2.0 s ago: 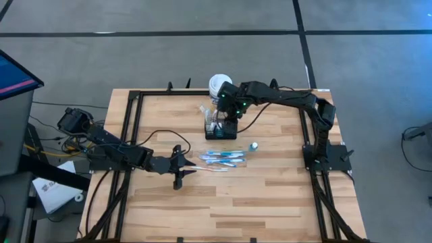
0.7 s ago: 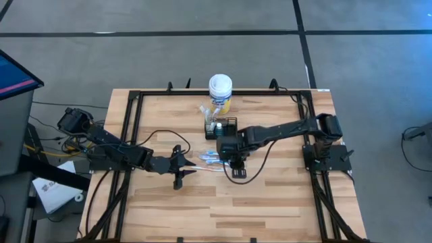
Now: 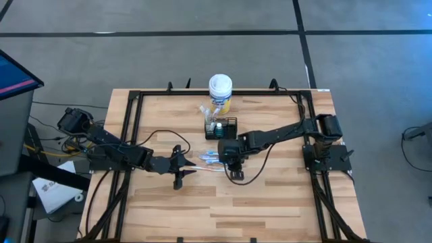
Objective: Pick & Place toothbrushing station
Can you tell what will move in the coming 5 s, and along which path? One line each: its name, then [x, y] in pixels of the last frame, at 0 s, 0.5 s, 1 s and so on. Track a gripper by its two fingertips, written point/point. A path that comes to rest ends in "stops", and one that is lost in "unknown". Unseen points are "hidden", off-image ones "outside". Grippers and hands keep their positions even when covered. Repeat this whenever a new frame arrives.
red and white toothbrush: [205, 169] [205, 169] [204, 168] [204, 168] [205, 168] [207, 169] [213, 173] [215, 173] [219, 173] [222, 174] [225, 175]
robot's left gripper: [196, 166]/[196, 171] [196, 166]/[196, 171] [196, 165]/[196, 171] [196, 165]/[196, 170] [198, 165]/[199, 170] [206, 162]/[206, 168] [210, 160]/[210, 166] [217, 162]/[217, 171] [220, 158]/[220, 168] [227, 165]/[227, 172] [227, 167]/[227, 167]

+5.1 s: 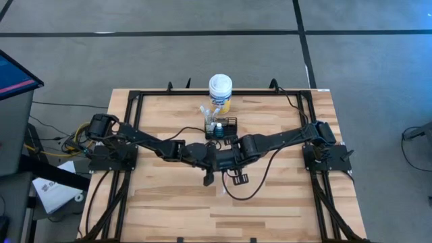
red and white toothbrush: [225, 175] [225, 175] [225, 174] [215, 163] [211, 149] [208, 136] [205, 123] [205, 122] [208, 123] stops
robot's left gripper: [227, 168]/[227, 168] [227, 168]/[227, 168] [226, 167]/[226, 167] [214, 155]/[214, 155] [204, 136]/[204, 136] [202, 124]/[202, 124] [200, 117]/[200, 117] [200, 113]/[200, 113] [205, 116]/[205, 116] [207, 118]/[207, 118] [205, 121]/[205, 121]
robot's right gripper: [230, 162]/[230, 162] [231, 162]/[231, 162] [234, 162]/[234, 157] [237, 158]/[236, 152] [237, 156]/[237, 151] [238, 156]/[237, 151] [237, 153]/[237, 148] stops

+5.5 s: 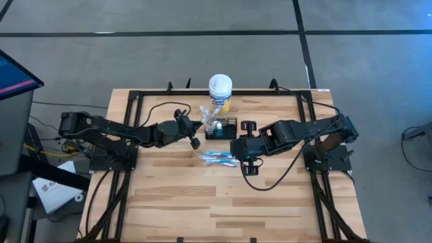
robot's left gripper: [204, 122]/[204, 122] [204, 123]/[204, 123] [204, 120]/[205, 122] [203, 118]/[206, 124] [201, 118]/[205, 125] [200, 133]/[203, 140] [201, 148]/[203, 155] [202, 153]/[203, 160] [201, 153]/[202, 160] [202, 154]/[202, 158] [202, 157]/[202, 157]

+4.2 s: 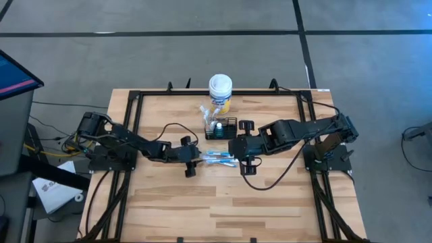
robot's left gripper: [201, 153]/[202, 160] [202, 156]/[202, 156] [203, 156]/[203, 156] [201, 150]/[201, 150] [205, 151]/[205, 151] [204, 154]/[204, 154] [203, 154]/[203, 154] [203, 154]/[203, 154] [201, 151]/[201, 151] stops
robot's right gripper: [234, 152]/[234, 146] [234, 152]/[234, 146] [234, 151]/[234, 146] [227, 153]/[227, 147] [223, 157]/[222, 152] [217, 155]/[216, 150] [214, 157]/[214, 153] [214, 159]/[213, 154] [211, 156]/[211, 152] [211, 160]/[212, 155] [208, 157]/[210, 153]

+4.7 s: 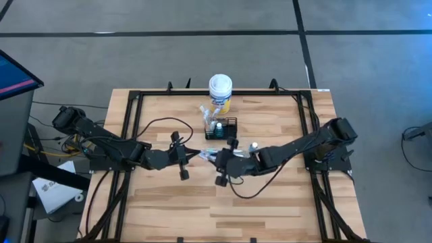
purple and white toothbrush: [219, 153] [218, 153] [218, 153] [217, 153] [217, 153] [221, 148] [225, 140] [227, 131] [229, 121] stops
robot's left gripper: [201, 151]/[201, 151] [201, 151]/[201, 151] [201, 151]/[201, 151] [201, 151]/[201, 151] [201, 150]/[201, 151] [194, 146]/[195, 149] stops
robot's right gripper: [209, 159]/[211, 155] [207, 157]/[209, 152] [204, 156]/[206, 151] [204, 151]/[205, 150] [205, 151]/[205, 151] [208, 147]/[208, 147] [220, 134]/[220, 134] [227, 119]/[227, 119] [228, 106]/[228, 106] [230, 106]/[230, 106] [234, 108]/[234, 108]

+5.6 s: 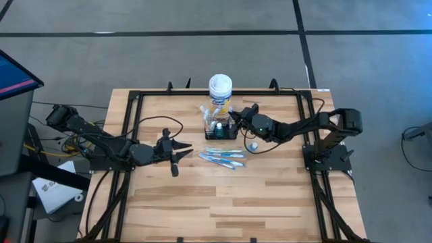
robot's left gripper: [192, 145]/[193, 149] [192, 145]/[193, 149] [192, 145]/[193, 149] [192, 145]/[193, 149] [191, 153]/[192, 156] [191, 154]/[191, 157] [194, 153]/[194, 156] [195, 150]/[196, 155] [195, 149]/[197, 156] [198, 151]/[199, 157] [199, 153]/[199, 156]
robot's right gripper: [229, 112]/[229, 112] [229, 113]/[230, 112] [226, 116]/[230, 112] [229, 113]/[234, 109] [236, 120]/[239, 114] [235, 135]/[237, 128] [235, 142]/[237, 136] stops

